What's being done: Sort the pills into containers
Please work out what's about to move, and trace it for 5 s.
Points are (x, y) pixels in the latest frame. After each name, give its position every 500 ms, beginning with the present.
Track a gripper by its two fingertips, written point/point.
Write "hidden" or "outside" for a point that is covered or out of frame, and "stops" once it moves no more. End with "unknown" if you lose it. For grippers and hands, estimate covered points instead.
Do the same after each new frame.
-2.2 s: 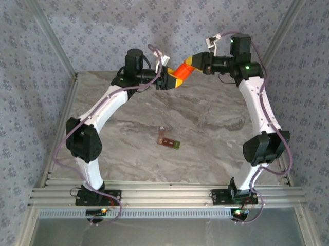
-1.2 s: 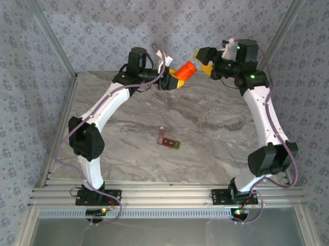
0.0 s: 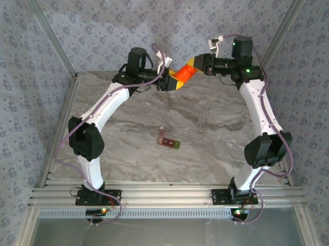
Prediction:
robot's right gripper: (188, 63)/(190, 66) (186, 66)/(189, 71) (186, 69)/(189, 75) (192, 59)/(198, 72) (202, 57)/(207, 64) (192, 62)/(197, 65) (190, 64)/(193, 66) (188, 68)/(192, 74) (189, 69)/(193, 75) (189, 68)/(193, 75) (189, 63)/(195, 74)

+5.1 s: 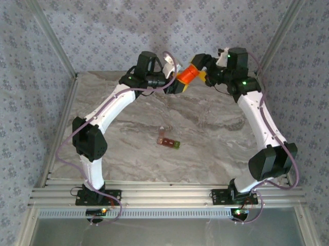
robot's right gripper: (191, 62)/(197, 73) (204, 55)/(209, 63) (194, 58)/(197, 61) (191, 61)/(193, 63) (191, 61)/(193, 63) (190, 61)/(193, 63) (190, 67)/(195, 72) (191, 66)/(195, 73) (193, 59)/(199, 71) (207, 48)/(211, 55) (194, 57)/(196, 61)

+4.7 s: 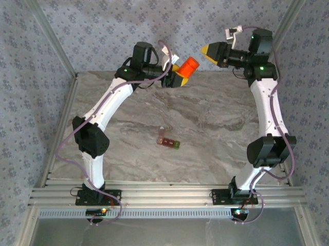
orange pill bottle: (187, 70) (186, 71) (185, 73) (186, 72) (185, 73) (184, 74) (182, 76) (185, 75) (188, 70) (187, 72) (186, 75)
robot's left gripper: (184, 74)/(187, 80) (184, 76)/(186, 82) (183, 78)/(186, 83) (184, 77)/(186, 82) (184, 77)/(186, 82) (183, 77)/(186, 82) (177, 82)/(182, 87) (185, 77)/(189, 83) (187, 75)/(190, 80) (188, 76)/(190, 81) (185, 79)/(188, 84)
robot's right gripper: (201, 50)/(204, 55) (193, 58)/(195, 61) (190, 59)/(193, 62) (191, 61)/(194, 65) (190, 62)/(192, 65) (189, 62)/(191, 65) (183, 67)/(187, 72) (196, 57)/(201, 67) (190, 54)/(195, 59) (188, 60)/(192, 63) (186, 62)/(192, 66)

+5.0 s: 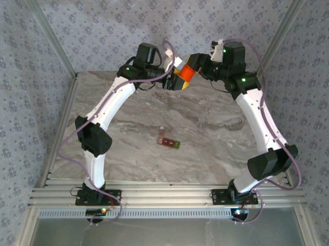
orange pill bottle: (186, 75) (188, 78) (199, 90) (209, 109) (211, 117) stops
robot's left gripper: (185, 79)/(188, 84) (184, 76)/(189, 83) (179, 77)/(186, 86) (153, 75)/(168, 84) (138, 80)/(155, 85) (136, 81)/(153, 86) (131, 86)/(148, 89) (134, 103)/(145, 104) (147, 112)/(147, 112) (150, 112)/(150, 112) (156, 113)/(156, 113)
robot's right gripper: (186, 62)/(192, 66) (188, 63)/(194, 68) (201, 74)/(207, 79) (207, 100)/(215, 102) (207, 109)/(216, 110) (208, 108)/(220, 110) (196, 94)/(209, 95) (176, 138)/(188, 137) (174, 144)/(185, 144) (171, 142)/(182, 141) (172, 144)/(183, 143)

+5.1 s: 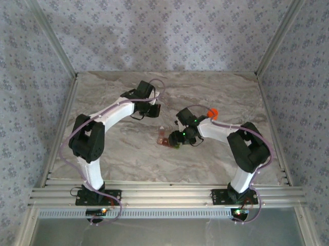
robot's left gripper: (158, 114)/(158, 114) (162, 121)/(162, 121) (163, 124)/(163, 124) (163, 130)/(163, 130) (162, 132)/(162, 132) (161, 139)/(161, 139) (160, 142)/(160, 142) (160, 143)/(160, 143) (161, 143)/(161, 143) (160, 141)/(160, 141) (161, 135)/(161, 135)

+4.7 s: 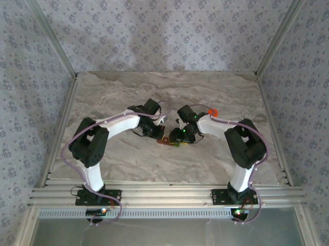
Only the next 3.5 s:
robot's left gripper: (161, 138)/(161, 138) (158, 128)/(158, 128) (136, 104)/(153, 106) (104, 107)/(124, 108) (86, 129)/(107, 128) (92, 130)/(110, 129) (98, 118)/(115, 119) (93, 117)/(111, 116)
robot's right gripper: (172, 142)/(181, 143) (171, 140)/(182, 141) (184, 100)/(200, 104) (240, 98)/(255, 110) (242, 116)/(259, 125) (234, 119)/(251, 125) (226, 116)/(244, 120) (223, 117)/(240, 119)

